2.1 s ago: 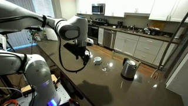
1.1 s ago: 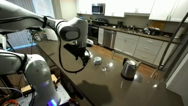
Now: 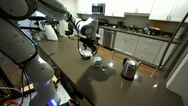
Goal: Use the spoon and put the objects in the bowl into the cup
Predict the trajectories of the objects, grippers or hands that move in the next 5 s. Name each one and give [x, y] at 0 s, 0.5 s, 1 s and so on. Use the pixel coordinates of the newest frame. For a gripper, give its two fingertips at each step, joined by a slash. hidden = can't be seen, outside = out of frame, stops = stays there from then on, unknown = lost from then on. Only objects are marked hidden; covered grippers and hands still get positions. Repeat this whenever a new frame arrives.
gripper: [92, 54]/[86, 50] [91, 50]/[85, 47] [88, 47]/[82, 45] [84, 46]/[78, 44] [81, 48]/[76, 47] [82, 49]/[76, 48] [81, 49]/[76, 48] [80, 51]/[75, 49] [80, 51]/[75, 50] [82, 49]/[77, 48] [84, 49]/[79, 48]

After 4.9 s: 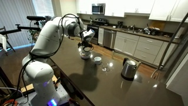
metal spoon: [84, 53] [84, 53] [84, 53] [84, 53] [84, 54] [83, 54] [83, 54] [82, 54] [81, 55] stops
gripper: [84, 49]/[79, 48] [85, 50]/[80, 49] [85, 51]/[80, 50] [85, 52]/[80, 50] [84, 52]/[80, 50] [83, 51]/[78, 49] [81, 53]/[76, 51] [80, 53]/[75, 51] [80, 54]/[74, 52] [79, 55]/[74, 52] [79, 56]/[74, 53]

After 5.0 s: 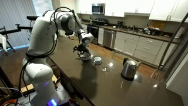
gripper: [79, 56]/[74, 53] [80, 58]/[74, 55] [82, 58]/[75, 55] [83, 58]/[76, 55] [79, 57]/[73, 52] [80, 55]/[74, 52] [80, 56]/[74, 52] [78, 57]/[73, 53] [80, 60]/[74, 57] [81, 60]/[75, 58] [83, 60]/[77, 58]

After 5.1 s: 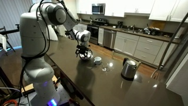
gripper: [84, 59]/[77, 57] [87, 60]/[81, 58] [87, 60]/[81, 58] [88, 60]/[82, 57] [87, 60]/[83, 55] [87, 59]/[83, 54] [87, 60]/[84, 55] [88, 59]/[85, 54] [86, 59]/[85, 53] [84, 59]/[83, 53] [84, 59]/[83, 53]

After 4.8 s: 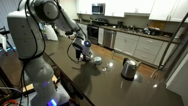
gripper: [84, 59]/[83, 53] [84, 59]/[83, 53] [84, 58]/[83, 53] [84, 57]/[83, 55] [84, 58]/[84, 54] [85, 57]/[83, 51] [81, 50]/[78, 44] [74, 52]/[72, 46] [73, 58]/[71, 53] [74, 59]/[72, 54] [75, 57]/[72, 52]

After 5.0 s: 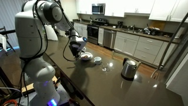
metal spoon: [82, 57] [82, 57] [83, 57] [83, 57] hidden hidden hidden [86, 58] stops
gripper: [75, 57]/[72, 52] [77, 60]/[73, 55] [80, 61]/[75, 57] [81, 62]/[77, 58] [84, 62]/[80, 58] [87, 62]/[83, 58] [87, 60]/[83, 57] [88, 59]/[85, 55] [88, 59]/[86, 54] stops

